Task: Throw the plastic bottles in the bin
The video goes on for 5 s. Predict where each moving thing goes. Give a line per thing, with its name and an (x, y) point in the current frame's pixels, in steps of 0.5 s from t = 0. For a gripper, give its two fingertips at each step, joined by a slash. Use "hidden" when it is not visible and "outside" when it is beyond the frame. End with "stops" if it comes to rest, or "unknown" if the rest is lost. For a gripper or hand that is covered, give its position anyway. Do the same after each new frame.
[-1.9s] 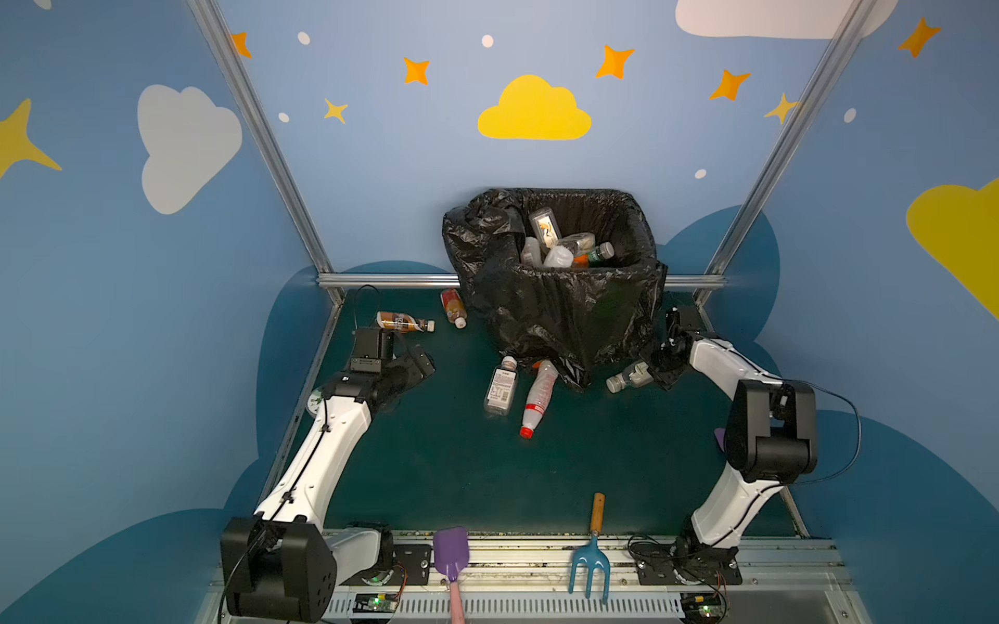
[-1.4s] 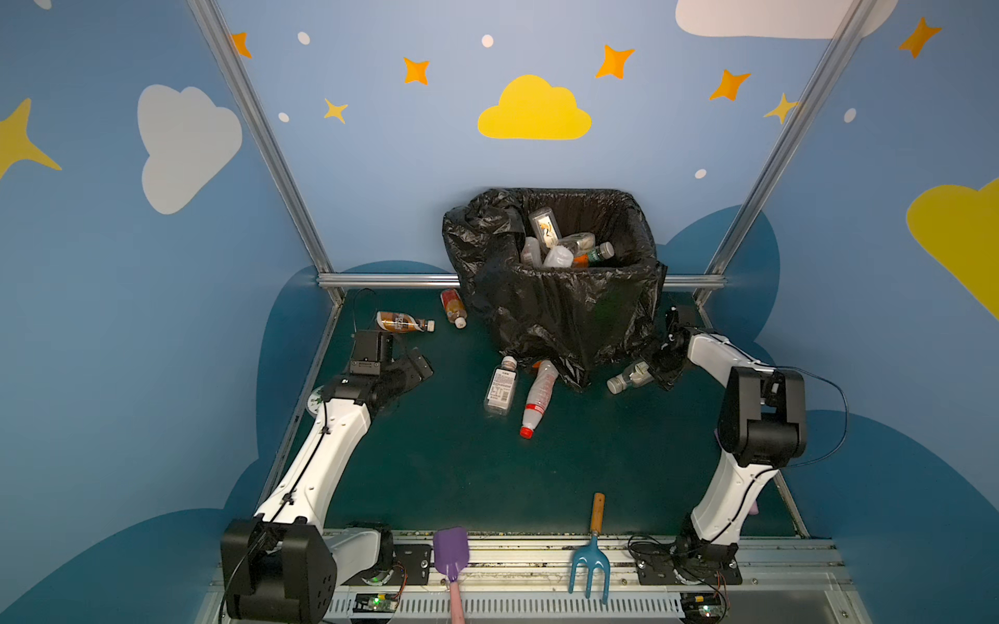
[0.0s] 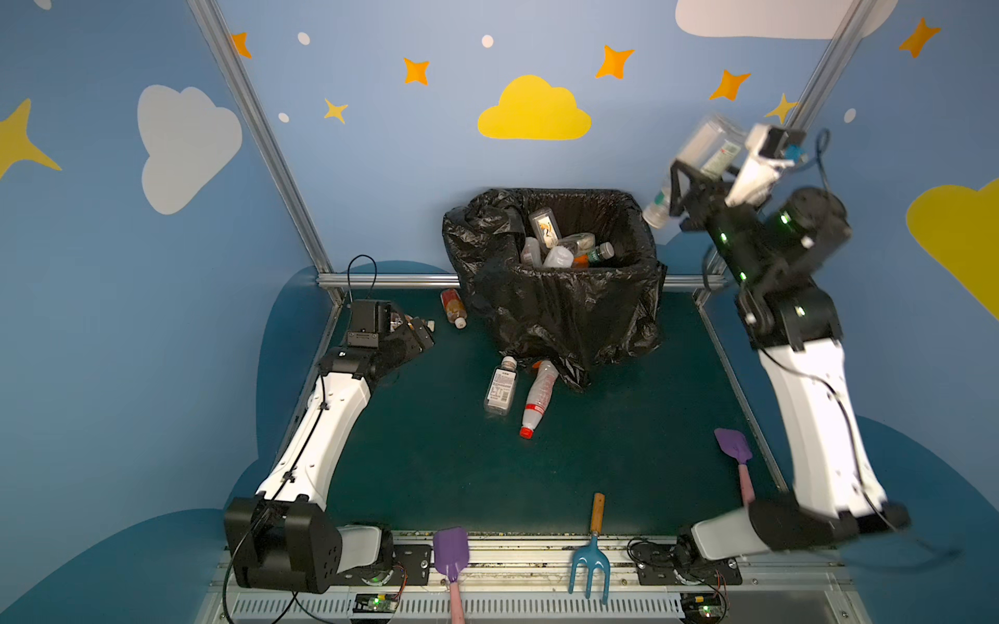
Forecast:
clear bottle with green label: (695, 170) (606, 240) stops
brown coffee bottle: (403, 323) (403, 323) (403, 323) (405, 324) (407, 324) (407, 324) (407, 324) (407, 323) (400, 313) (392, 304) (380, 266)
left gripper: (432, 343)/(418, 320) (423, 343)/(407, 318) (398, 339)/(406, 317) (391, 332)/(405, 310) (391, 316)/(407, 293) (400, 334)/(414, 309) (390, 323)/(404, 295) (395, 331)/(404, 307) (386, 322)/(396, 299) (377, 313)/(389, 291) (367, 277)/(379, 252)
right gripper: (676, 164)/(710, 184) (640, 220)/(643, 253) (657, 259)/(655, 292) (659, 268)/(655, 301) (665, 262)/(658, 291) (670, 259)/(662, 287) (671, 253)/(660, 276) (687, 251)/(673, 267) (690, 257)/(674, 271) (694, 263)/(675, 275) (699, 268)/(678, 279)

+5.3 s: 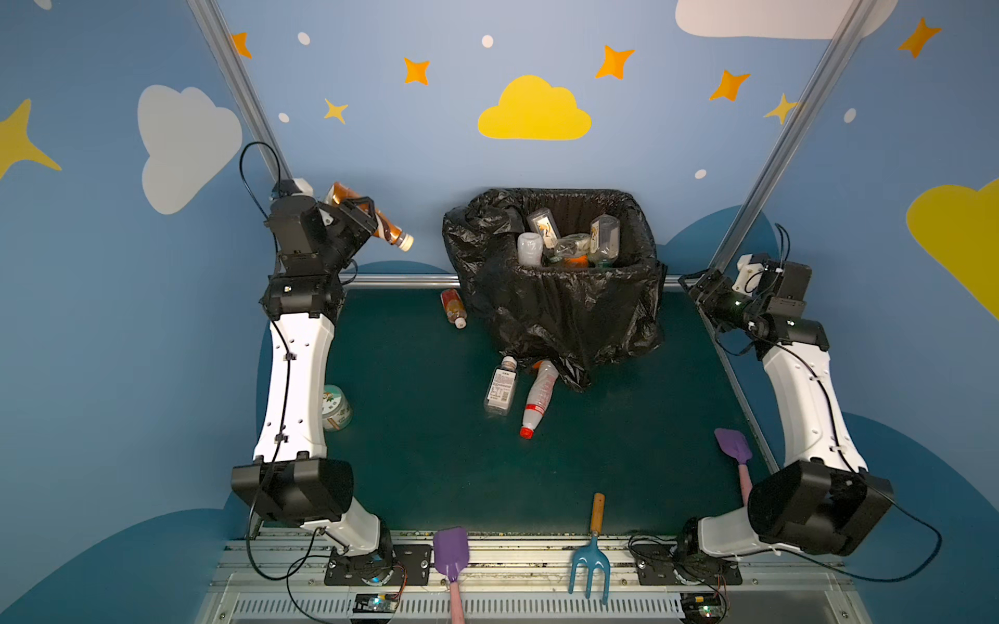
brown coffee bottle: (368, 217) (520, 223) hidden hidden hidden hidden hidden hidden hidden hidden hidden
white bottle with red cap: (539, 398) (539, 398) (539, 398) (539, 398) (539, 398) (539, 398) (540, 398) (542, 399) (540, 395) (550, 357) (664, 213)
left gripper: (359, 232)/(372, 203) (493, 186)/(528, 167) (490, 238)/(499, 211) (446, 267)/(437, 232) (441, 318)/(431, 288) (435, 370)/(424, 344) (431, 381)/(421, 356) (429, 382)/(418, 355) (427, 377)/(414, 350) (423, 359)/(410, 330) (424, 343)/(410, 314)
right gripper: (704, 270)/(681, 281) (693, 270)/(668, 281) (673, 286)/(655, 305) (638, 314)/(632, 340) (588, 343)/(597, 364) (539, 373)/(563, 388) (529, 388)/(554, 396) (531, 394)/(554, 399) (531, 393)/(554, 395) (537, 366)/(565, 362) (631, 229)/(664, 246)

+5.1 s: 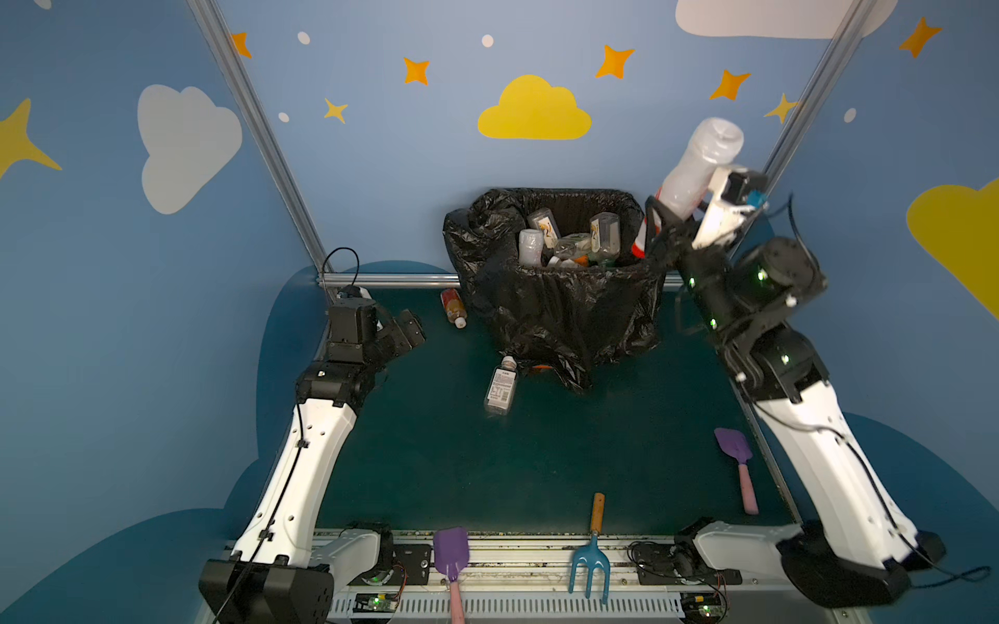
white bottle with red cap: (687, 184) (591, 245) stops
bottle with red and gold label: (453, 307) (453, 307) (453, 307) (453, 307) (453, 307) (453, 307) (451, 308) (446, 312) (440, 315) (409, 290) (457, 223)
left gripper: (425, 340)/(410, 310) (430, 338)/(417, 309) (436, 329)/(426, 303) (446, 319)/(448, 297) (451, 313)/(466, 298) (446, 309)/(466, 302) (444, 310)/(463, 306) (438, 314)/(458, 310) (431, 319)/(451, 314) (399, 297)/(423, 289) (445, 232)/(474, 220)
right gripper: (649, 201)/(684, 223) (621, 203)/(622, 235) (661, 246)/(660, 279) (675, 267)/(669, 297) (690, 263)/(683, 293) (694, 258)/(692, 293) (692, 258)/(692, 292) (695, 259)/(694, 294) (697, 262)/(696, 297) (689, 274)/(696, 302) (673, 268)/(684, 293)

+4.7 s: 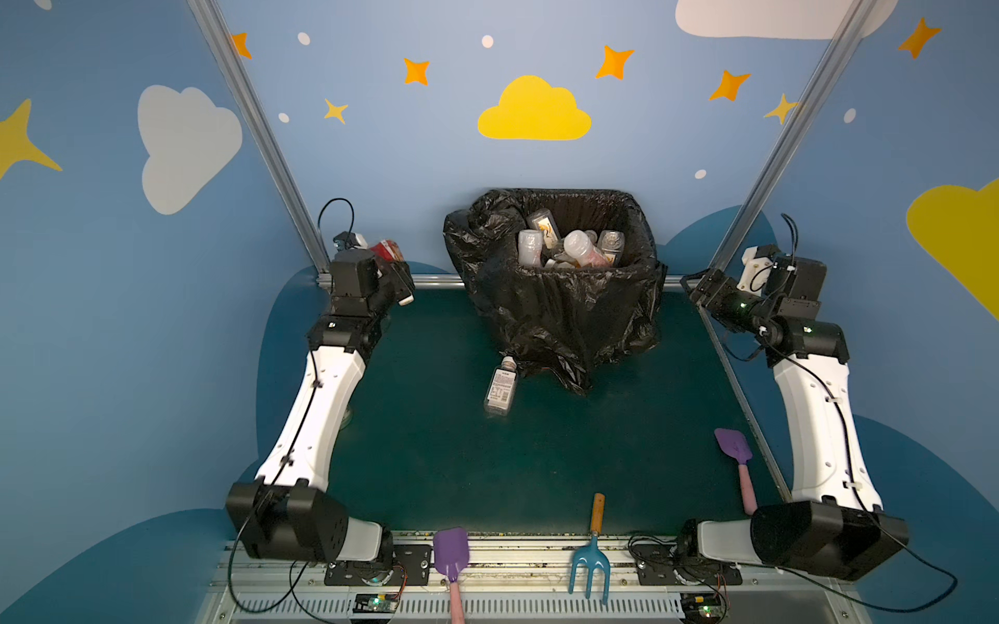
bottle with red and gold label: (395, 271) (498, 190) (548, 241) (562, 254) stops
square clear bottle with white cap: (501, 387) (501, 387) (501, 387) (501, 387) (501, 387) (501, 387) (501, 387) (501, 387) (497, 385) (499, 357) (582, 231)
left gripper: (386, 281)/(410, 271) (485, 200)/(517, 186) (487, 181)/(534, 177) (468, 293)/(477, 267) (448, 367)/(438, 335) (434, 388)/(425, 357) (431, 402)/(420, 370) (421, 409)/(412, 373) (420, 407)/(409, 372) (420, 397)/(409, 362) (424, 369)/(412, 334)
right gripper: (685, 278)/(696, 304) (665, 262)/(676, 285) (666, 261)/(671, 287) (660, 288)/(655, 318) (575, 359)/(575, 388) (506, 379)/(507, 406) (478, 388)/(514, 402) (482, 384)/(514, 392) (483, 387)/(513, 387) (490, 370)/(519, 365) (566, 250)/(599, 259)

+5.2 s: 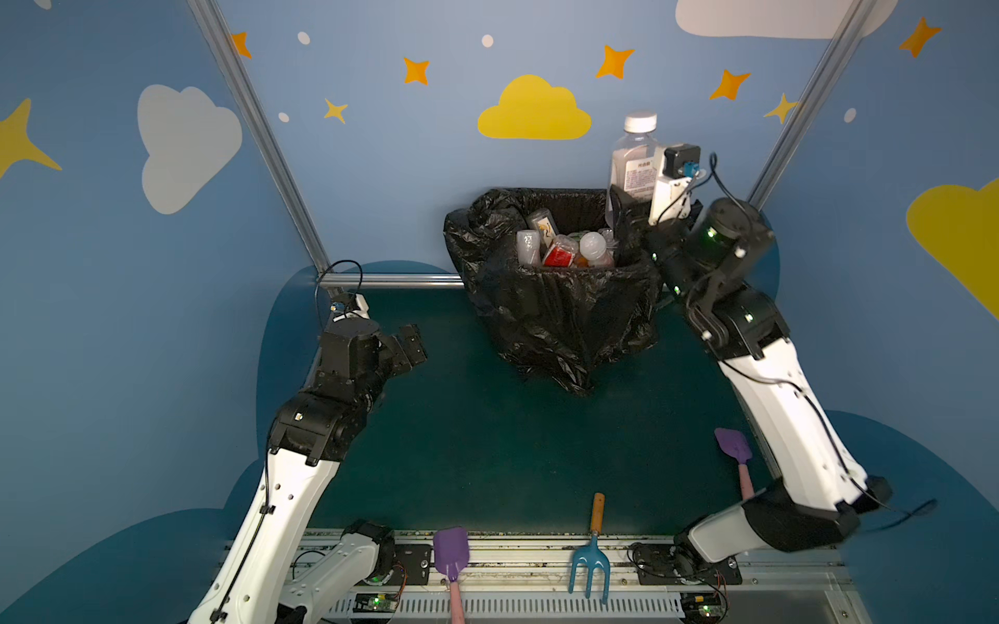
square clear bottle with white cap: (632, 173) (578, 212) (579, 231) stops
left gripper: (426, 359)/(414, 324) (420, 348)/(406, 315) (426, 351)/(415, 317) (412, 368)/(400, 337) (415, 396)/(407, 371) (421, 397)/(417, 376) stops
right gripper: (612, 190)/(645, 207) (581, 204)/(585, 237) (696, 200)/(695, 240) (723, 310)/(721, 337) (704, 343)/(701, 365) (658, 369)/(655, 391) (647, 384)/(644, 407) (640, 383)/(636, 406) stops

